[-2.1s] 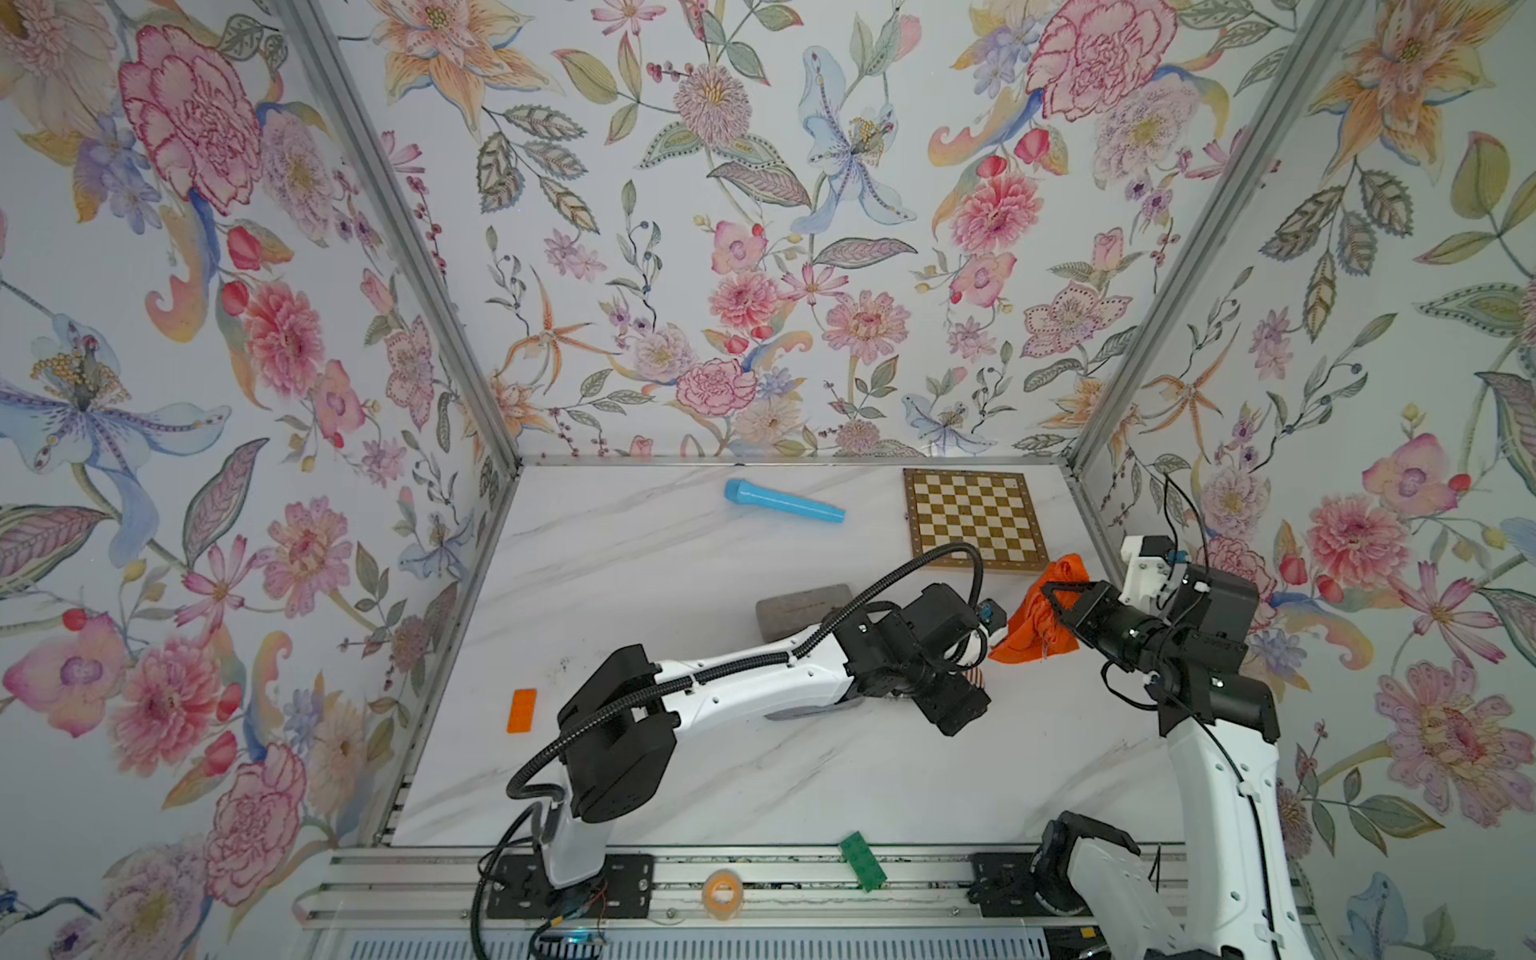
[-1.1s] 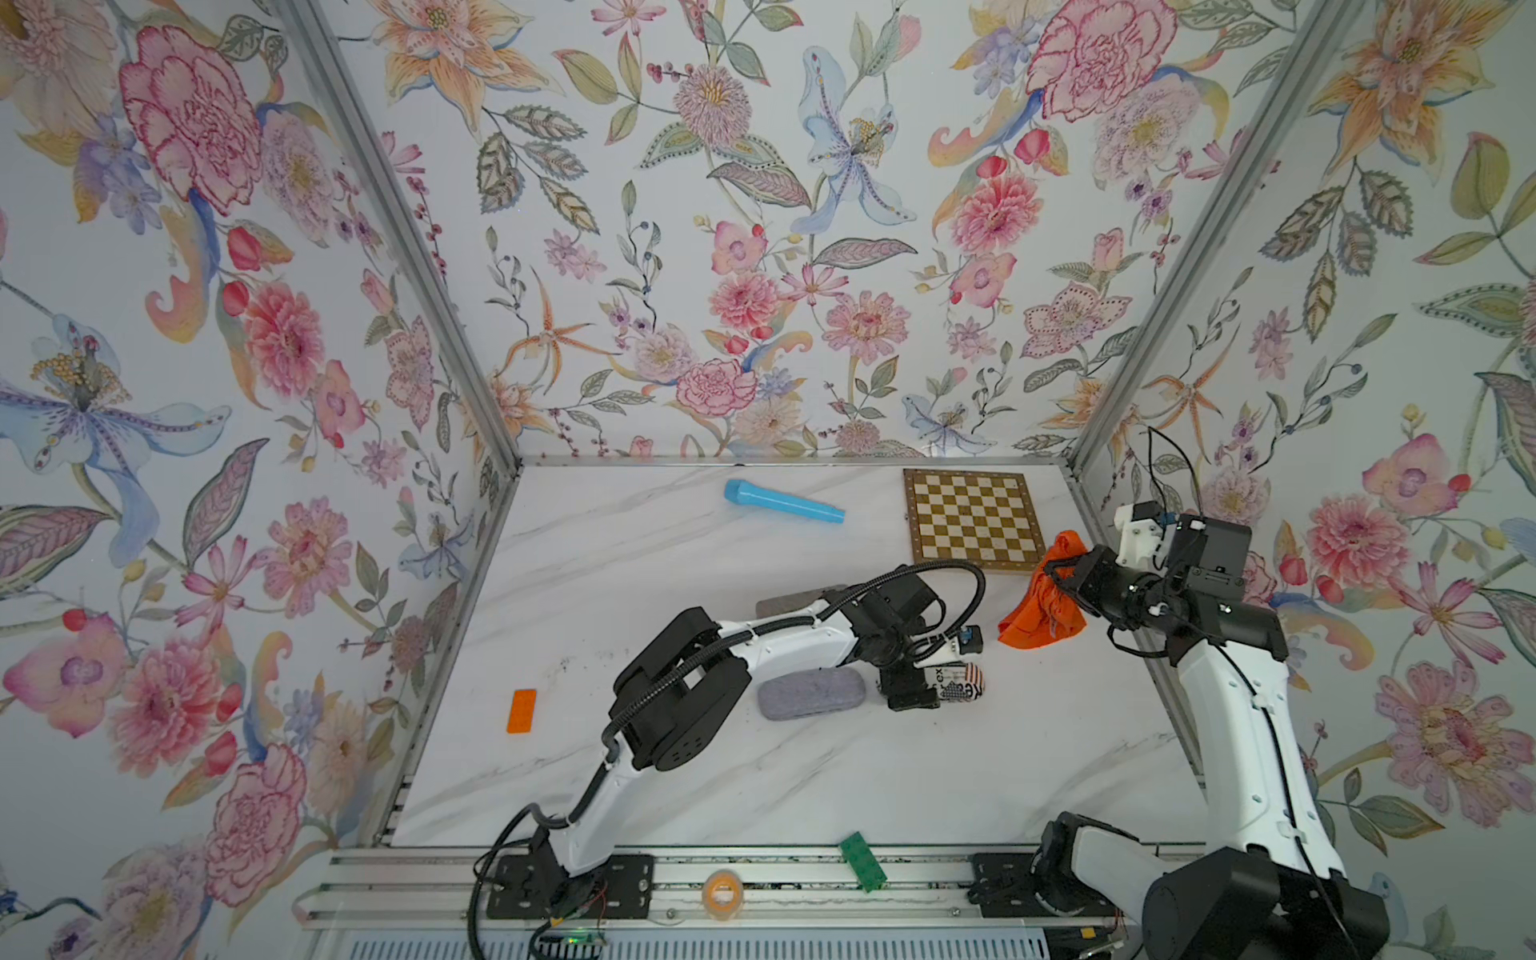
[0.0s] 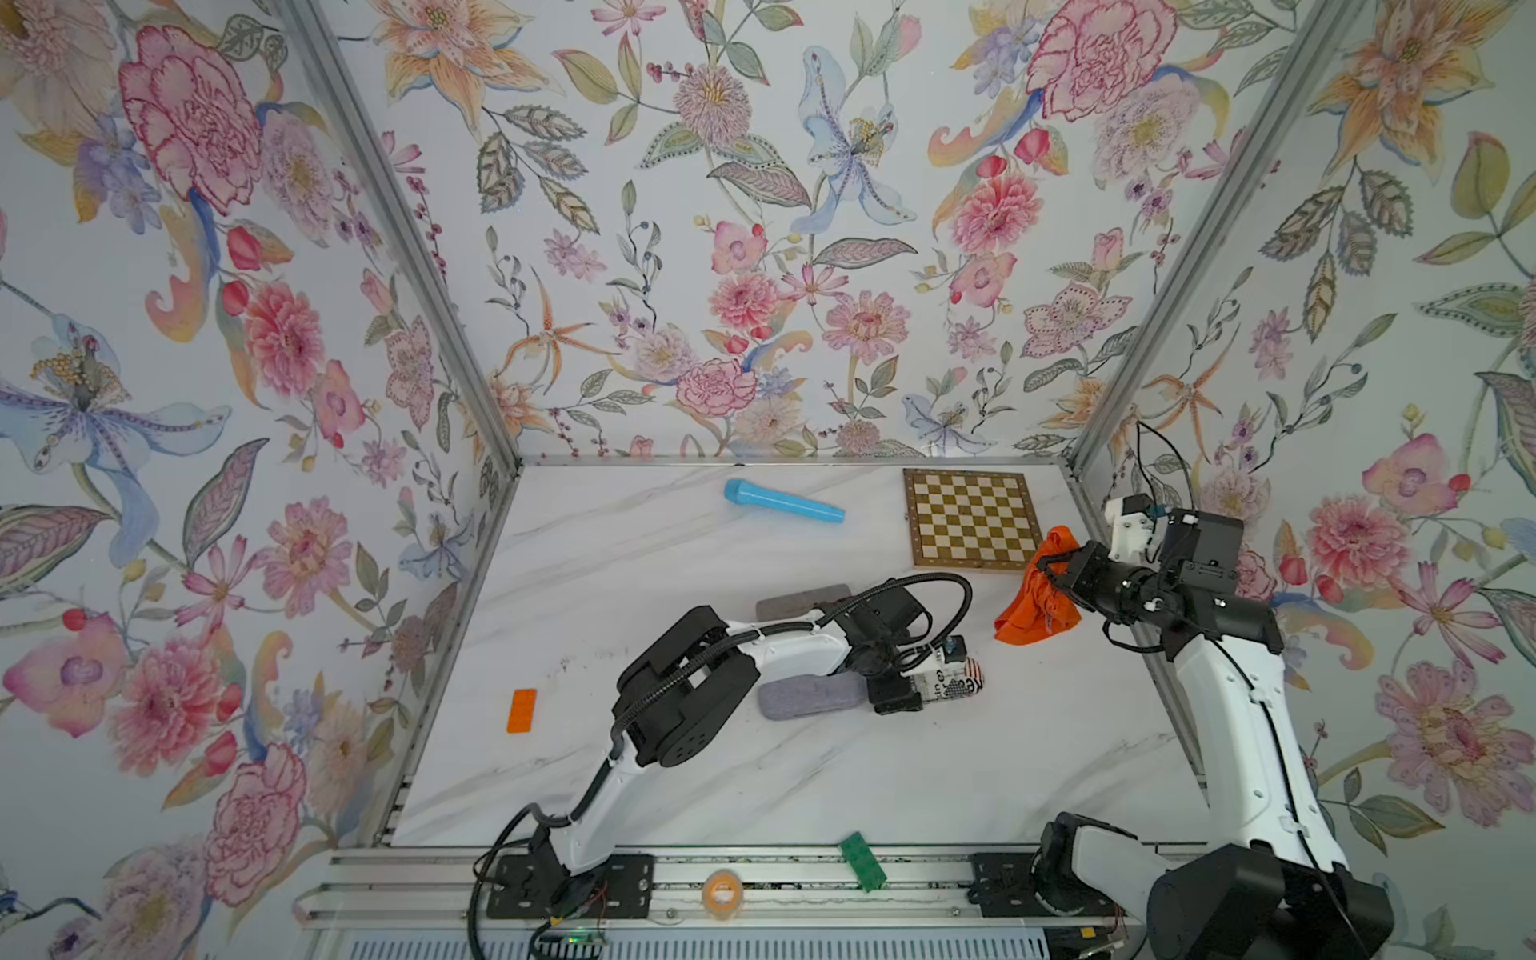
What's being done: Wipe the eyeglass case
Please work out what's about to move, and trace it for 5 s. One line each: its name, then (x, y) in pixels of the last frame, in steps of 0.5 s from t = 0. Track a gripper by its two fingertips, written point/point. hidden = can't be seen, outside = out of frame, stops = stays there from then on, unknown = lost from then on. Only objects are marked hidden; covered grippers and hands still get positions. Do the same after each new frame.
newspaper-print eyeglass case: (931, 682) (929, 671) (929, 641) (932, 626) (934, 625) (935, 624) (932, 622) stops
orange cloth: (1039, 593) (1028, 613) (980, 638) (960, 635) (972, 613) (974, 595) (956, 591) (969, 584) (981, 565) (996, 526) (942, 572)
robot's left gripper: (910, 663)/(917, 707) (909, 661)/(916, 694) (916, 604)/(929, 641) (906, 610)/(920, 647) (908, 609)/(923, 647) (905, 611)/(921, 650) (903, 606)/(920, 643) (898, 602)/(917, 639) (899, 594)/(917, 632) (903, 603)/(903, 639) (905, 599)/(901, 631)
robot's right gripper: (1041, 560)/(1042, 561) (1030, 574)/(1032, 576) (955, 619)/(957, 620) (961, 596)/(963, 597) (945, 576)/(947, 577) (942, 568)/(943, 569) (925, 573)/(926, 574) (912, 576)/(913, 577) (976, 545)/(977, 546) (987, 502)/(988, 502) (954, 565)/(956, 566)

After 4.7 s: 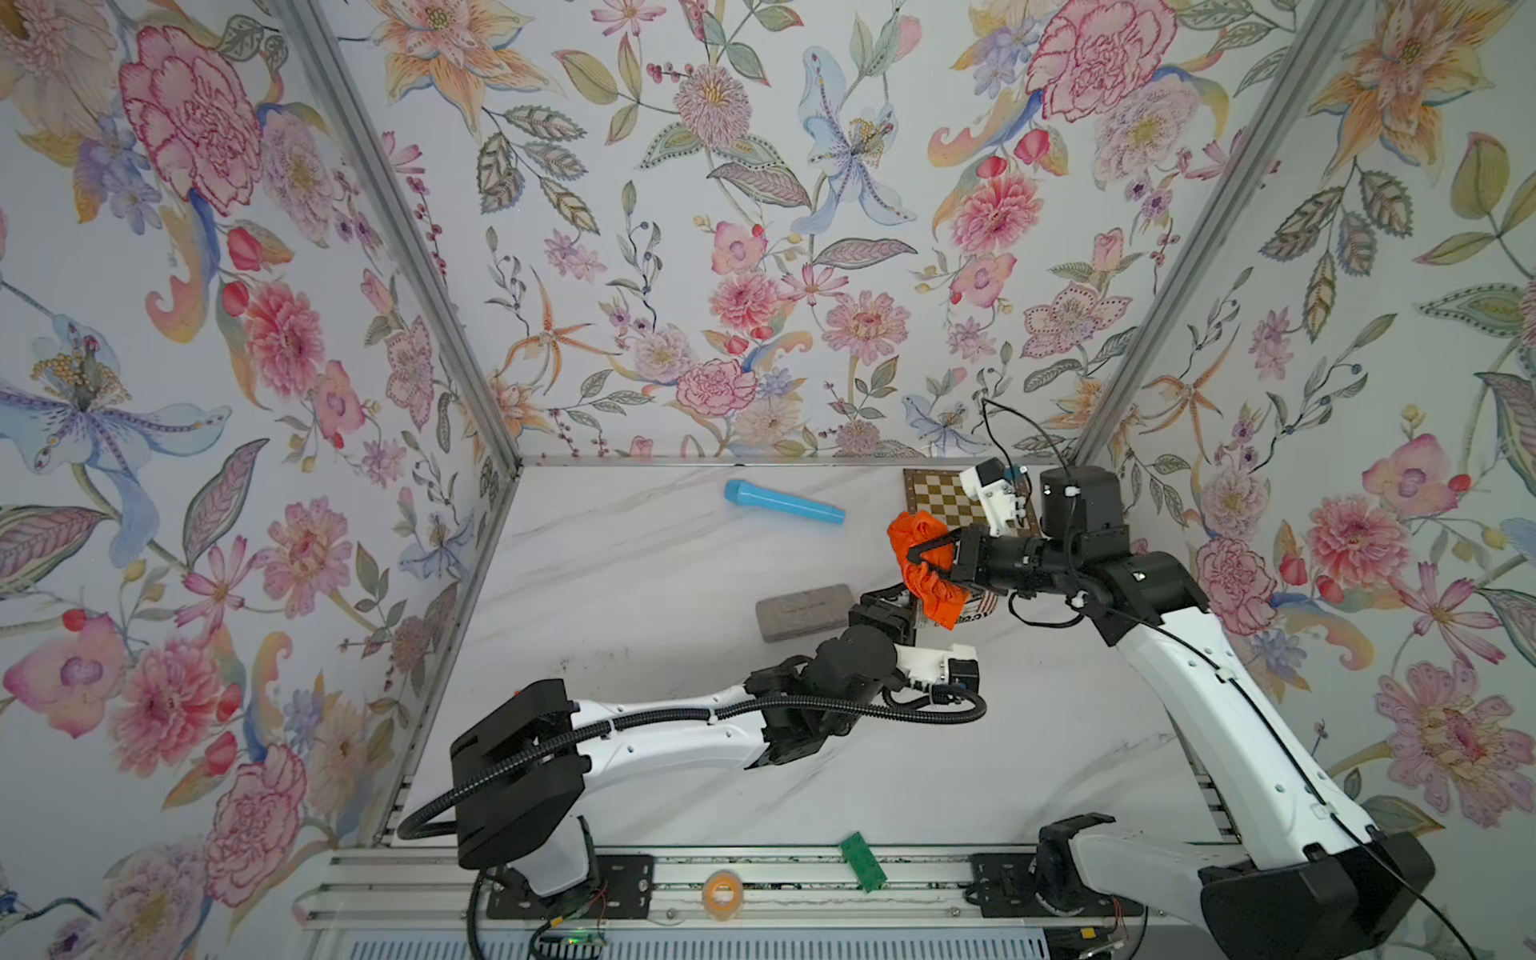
newspaper-print eyeglass case: (938, 610) (931, 613) (924, 614) (913, 616) (891, 584) (879, 553) (876, 538) (866, 547) (866, 550) (888, 586) (883, 595)
orange cloth: (926, 566) (952, 575) (948, 581) (913, 582) (951, 586) (959, 583) (917, 574) (907, 576) (886, 576) (948, 494) (917, 533)
robot's left gripper: (913, 585)/(912, 618) (901, 596)/(898, 628) (896, 593)/(893, 625) (890, 595)/(888, 627) (877, 588)/(879, 621) (842, 532)/(872, 561) (857, 552)/(885, 575) (851, 568)/(879, 588) (850, 579)/(877, 597) (863, 598)/(886, 625) (851, 603)/(874, 633)
robot's right gripper: (914, 549)/(915, 550) (901, 577)/(902, 578) (901, 573)/(903, 574) (900, 573)/(901, 574) (948, 563)/(949, 564) (953, 567)/(954, 568) (911, 545)/(912, 546) (903, 549)/(904, 549) (855, 560)/(856, 560) (943, 473)/(944, 474) (903, 521)/(904, 522)

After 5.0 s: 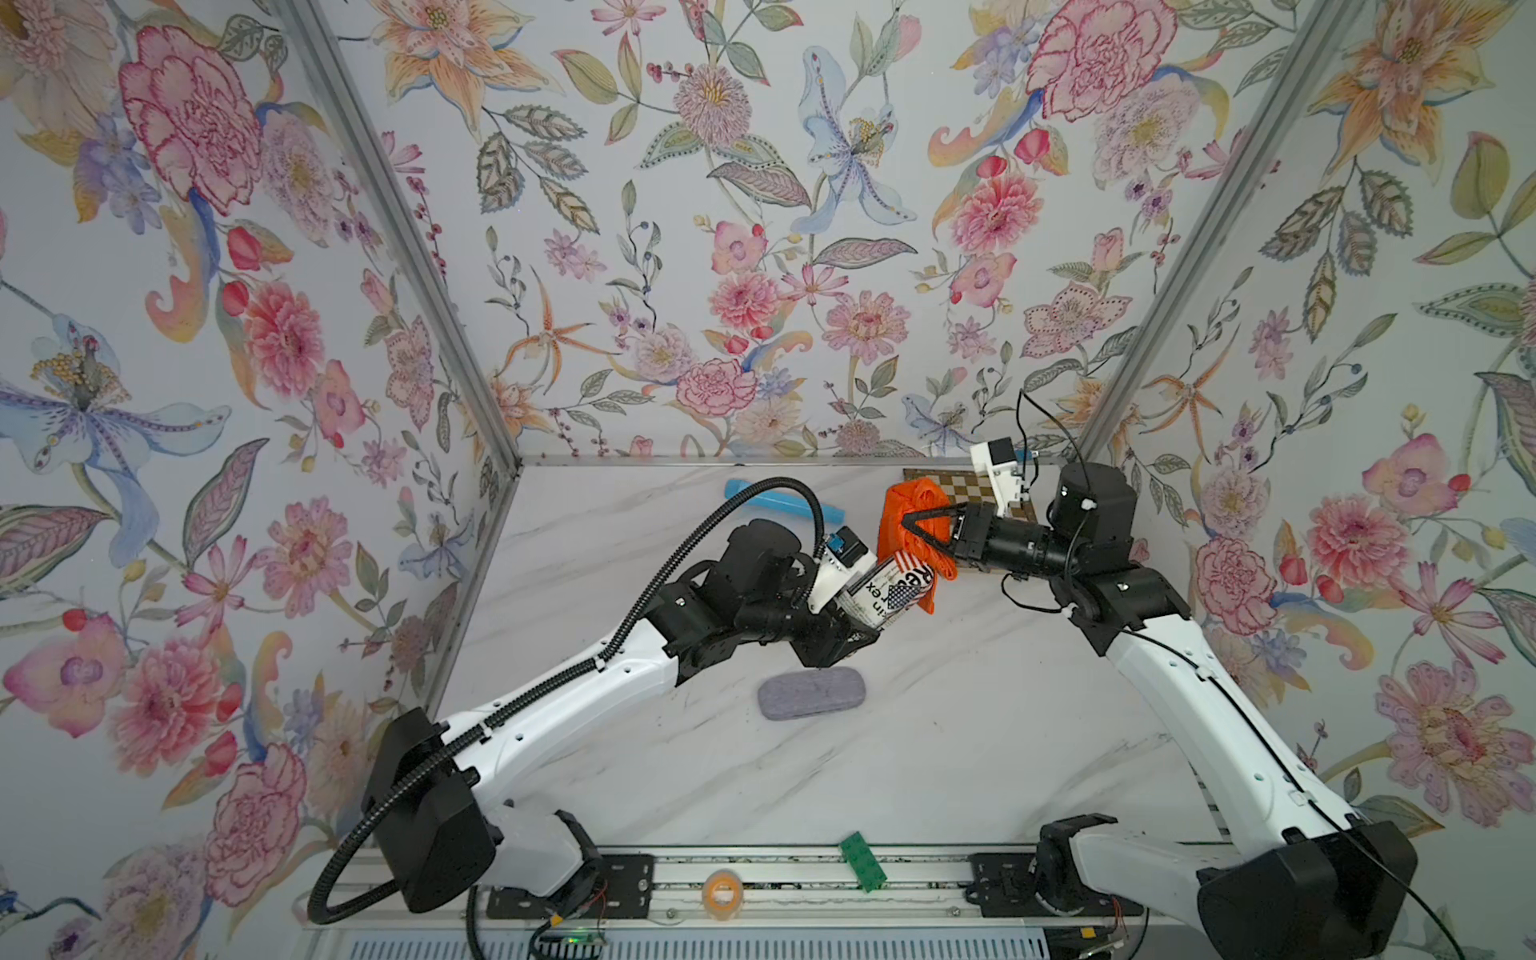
newspaper-print eyeglass case: (883, 595) (871, 586) (881, 588) (880, 580) (876, 578) (868, 570) (842, 538) (849, 522) (848, 523) (841, 535) (832, 507)
orange cloth: (917, 533) (910, 523) (911, 525) (913, 523) (908, 522) (907, 522) (917, 528) (910, 514) (902, 499) (894, 483) (872, 516)
robot's left gripper: (851, 603)/(874, 633) (841, 586)/(865, 616) (844, 585)/(868, 618) (843, 582)/(868, 615) (848, 585)/(872, 619) (842, 582)/(865, 616) (821, 558)/(847, 584) (847, 532)/(862, 546) (846, 534)/(857, 541) (844, 556)/(854, 561) (838, 535)/(845, 533)
robot's right gripper: (903, 521)/(904, 522) (894, 519)/(894, 519) (900, 513)/(900, 514) (902, 511)/(902, 512) (898, 507)/(898, 509) (894, 508)/(894, 509) (918, 508)/(918, 509) (881, 513)/(881, 513) (866, 541)/(866, 541) (879, 469)/(880, 468) (856, 539)/(856, 538)

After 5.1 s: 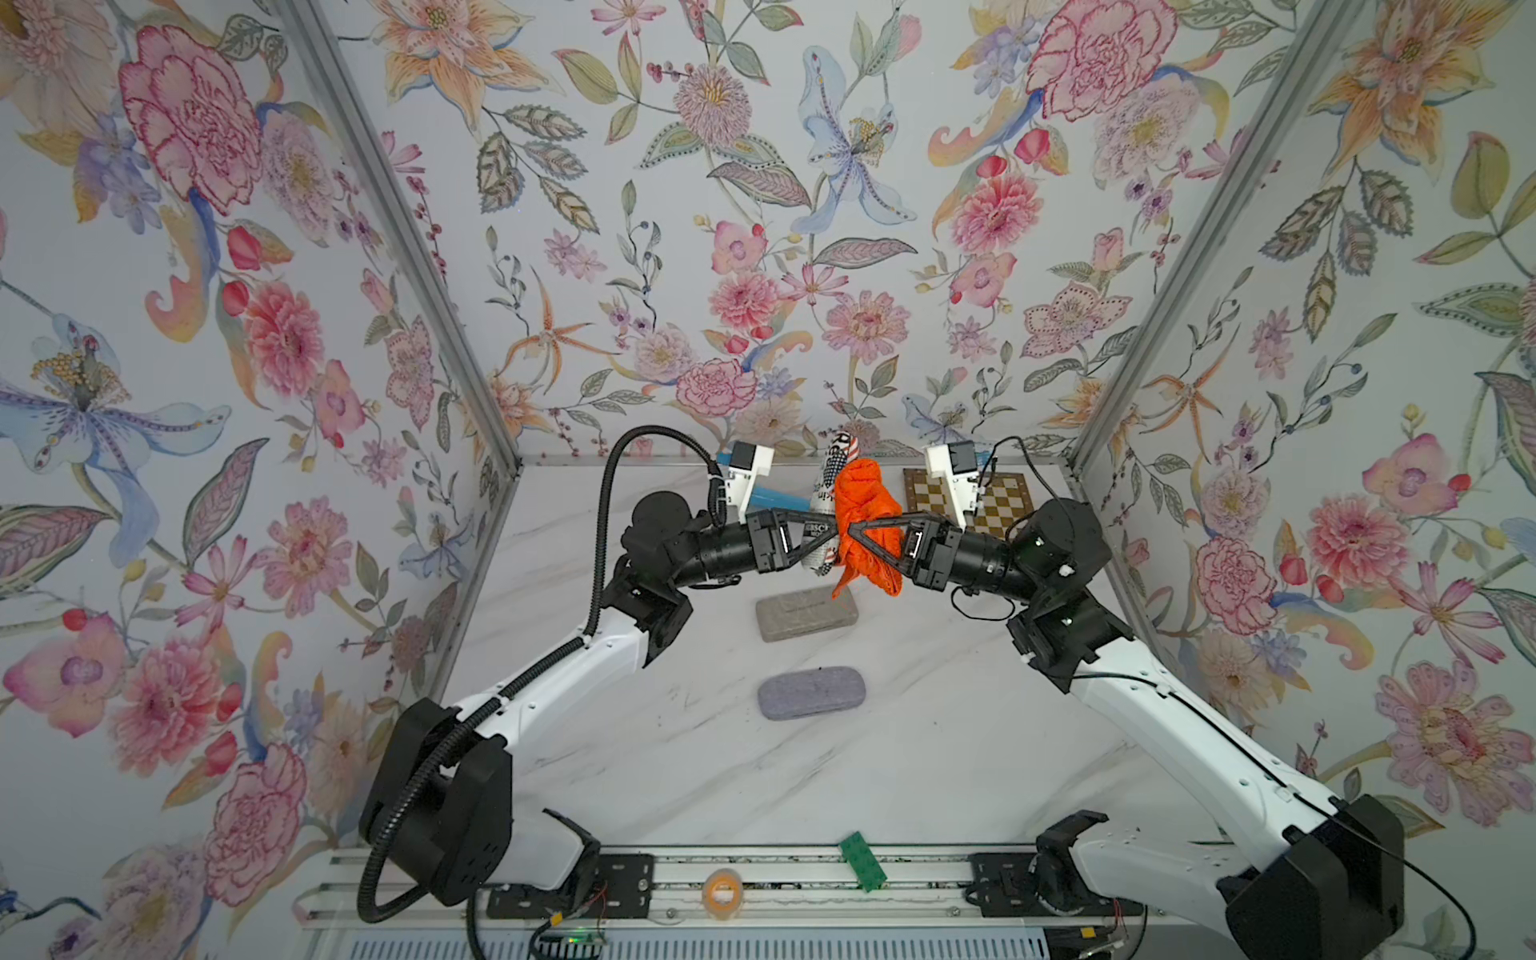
newspaper-print eyeglass case: (830, 499) (814, 463) (817, 479) (823, 486) (849, 514) (888, 558) (920, 595) (924, 603) (929, 612) (943, 634) (967, 660)
orange cloth: (866, 526) (821, 564) (838, 543) (855, 521) (898, 523) (959, 542) (1010, 559) (1021, 567) (1032, 576) (1030, 582) (1049, 587)
robot's left gripper: (835, 527)/(843, 525) (820, 494)/(827, 490) (832, 516)/(836, 515) (828, 497)/(835, 497) (836, 550)/(846, 550) (857, 586)/(876, 591) (892, 618)/(922, 634) (894, 621)/(927, 638) (899, 633)/(932, 650) (912, 645)/(943, 663) (943, 656)/(962, 686)
robot's right gripper: (849, 534)/(849, 534) (814, 567)/(814, 566) (856, 486)/(856, 486) (833, 555)/(832, 554) (880, 455)/(880, 455) (982, 488)/(982, 489) (1010, 531)/(1012, 532) (1027, 541)/(1028, 542) (1033, 547)/(1035, 548) (1033, 550)/(1035, 552) (1045, 558)/(1046, 559)

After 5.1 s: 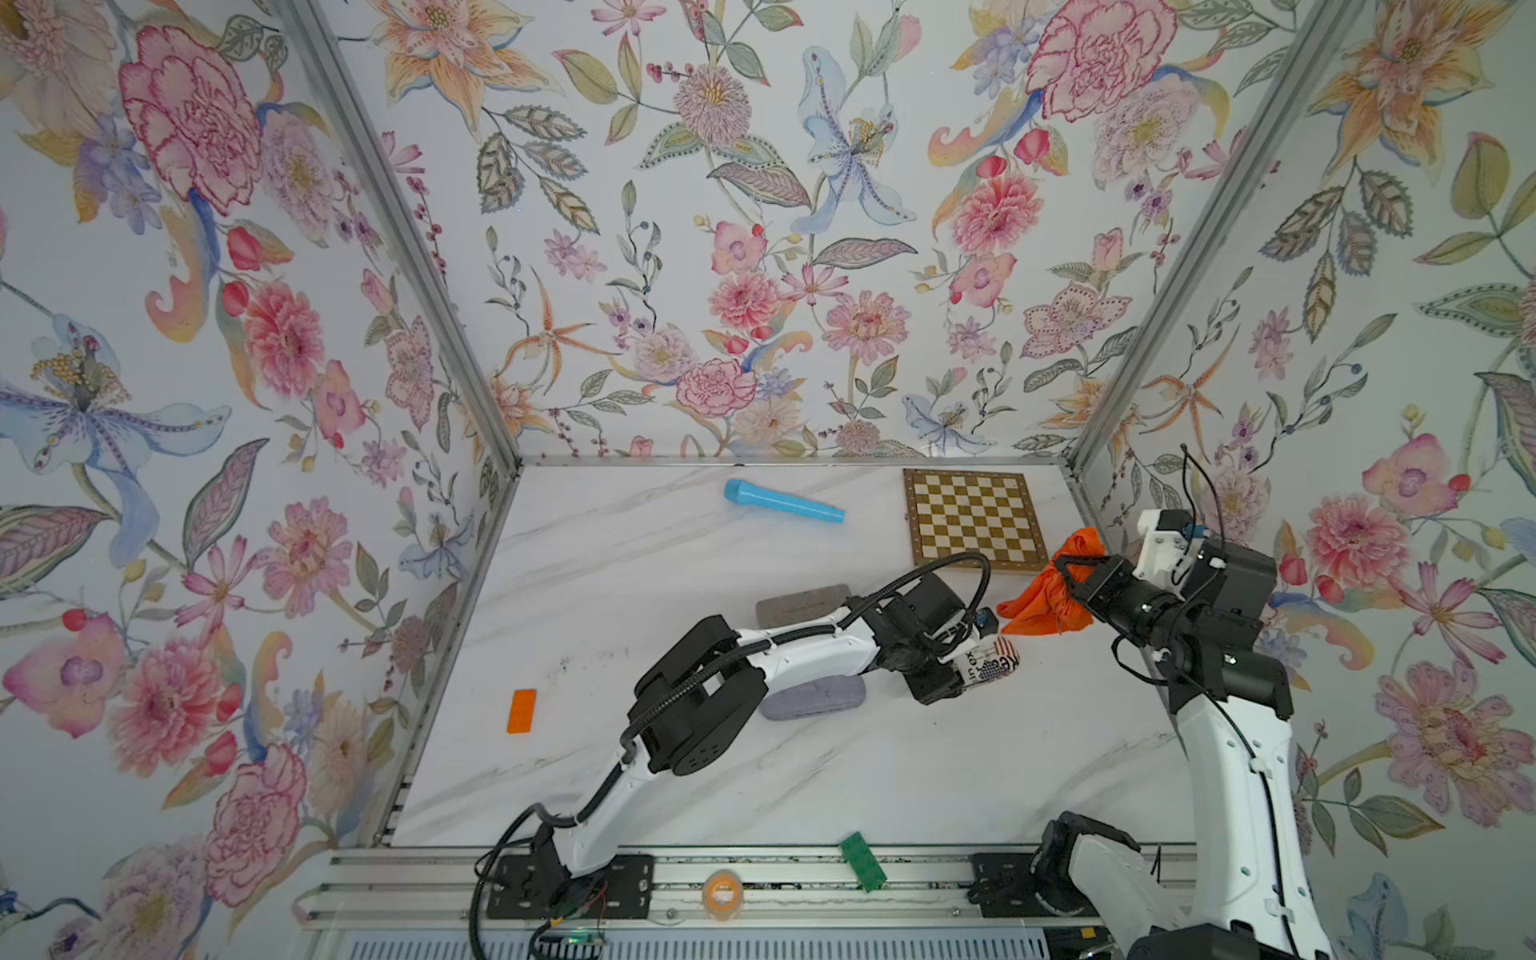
purple-gray eyeglass case: (811, 694) (811, 694) (811, 694) (811, 694) (811, 694) (814, 694) (814, 689) (815, 687) (817, 679) (817, 653) (816, 636)
orange cloth: (1054, 588) (1060, 587) (1066, 586) (1025, 573) (941, 547) (934, 542) (934, 542) (934, 545) (934, 558) (879, 602) (849, 614)
robot's left gripper: (942, 660)/(959, 691) (943, 666)/(954, 699) (946, 655)/(964, 708) (849, 558)/(882, 614) (766, 648)/(784, 700) (775, 659)/(790, 710) (783, 663)/(798, 716) (778, 669)/(792, 719) (789, 674)/(798, 708) (809, 633)/(824, 671) (797, 628)/(816, 665)
robot's right gripper: (1056, 559)/(1058, 560) (1070, 561)/(1072, 563) (1072, 559)/(1073, 560) (1018, 546)/(1020, 547) (936, 520)/(938, 521) (930, 514)/(932, 514) (930, 514)/(932, 515) (929, 518)/(931, 519) (931, 524)/(932, 525) (865, 595)/(867, 595) (834, 608)/(835, 609)

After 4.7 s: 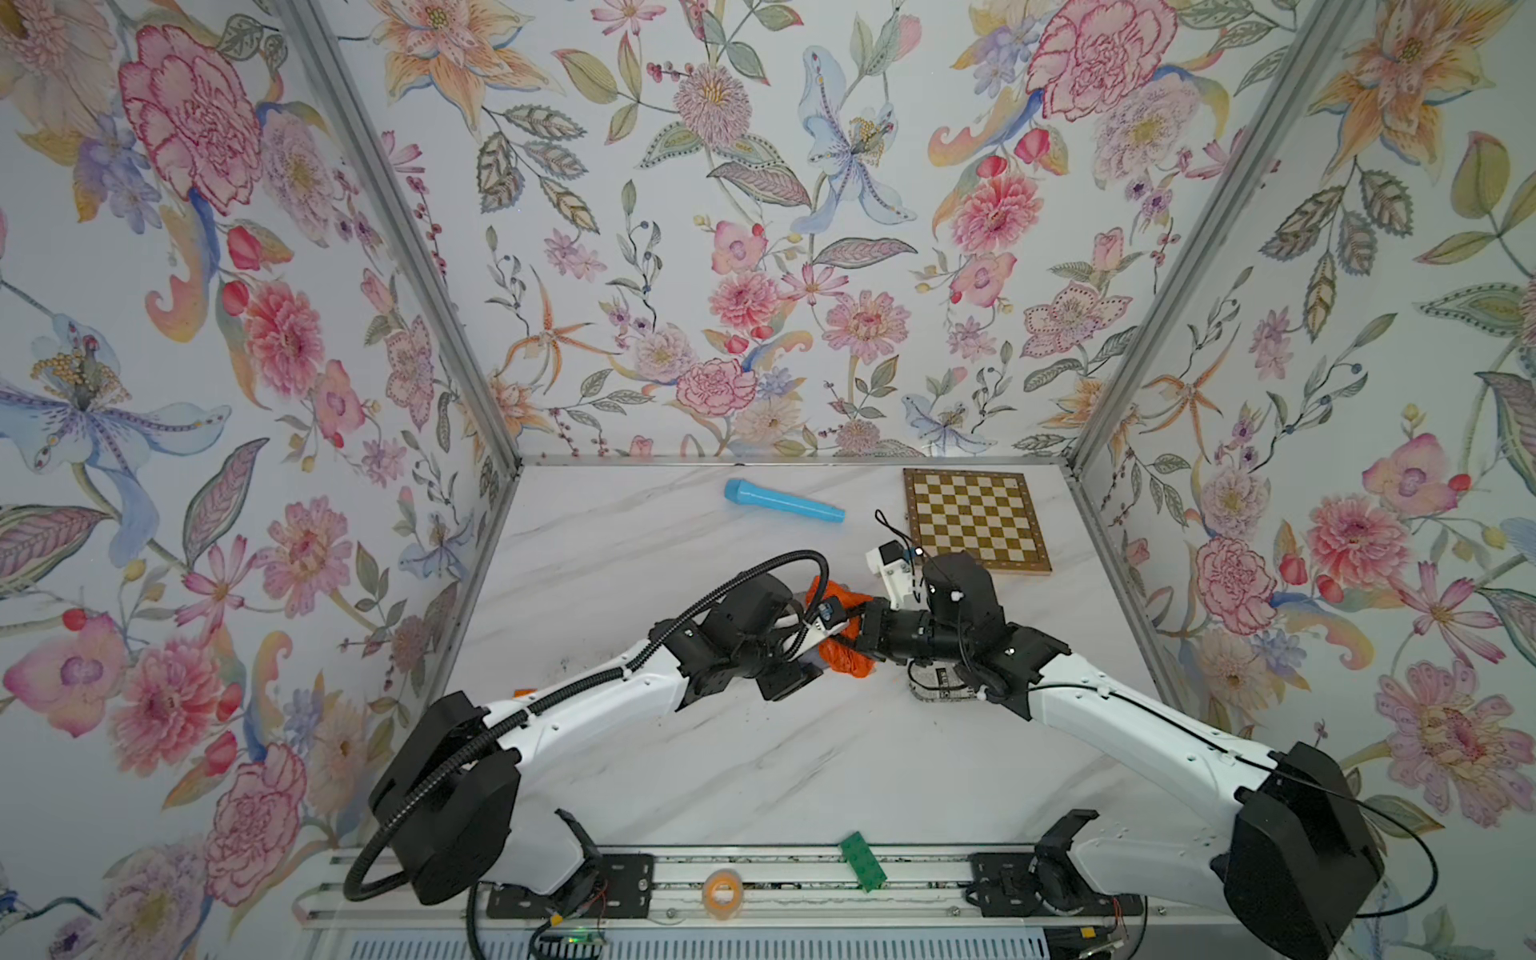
purple-gray eyeglass case: (816, 638) (816, 634) (815, 630) (814, 629) (815, 629) (812, 631) (832, 614) (831, 616) (824, 618) (817, 617) (810, 594)
orange cloth: (842, 626) (853, 606) (856, 590) (842, 585) (846, 581) (838, 587) (885, 523) (858, 559) (832, 583) (815, 584) (874, 587)
robot's left gripper: (803, 635)/(820, 672) (798, 613)/(819, 650) (791, 613)/(814, 649) (790, 609)/(812, 645) (788, 611)/(810, 648) (786, 614)/(808, 650) (794, 598)/(812, 639) (802, 583)/(807, 619) (789, 594)/(789, 628) stops
robot's right gripper: (821, 624)/(822, 625) (836, 586)/(838, 587) (851, 578)/(852, 580) (813, 589)/(815, 590) (802, 588)/(802, 589) (789, 592)/(790, 593) (890, 508)/(892, 508) (786, 566)/(787, 566) (786, 580)/(788, 581) (816, 578)/(818, 578) (867, 570)/(868, 571)

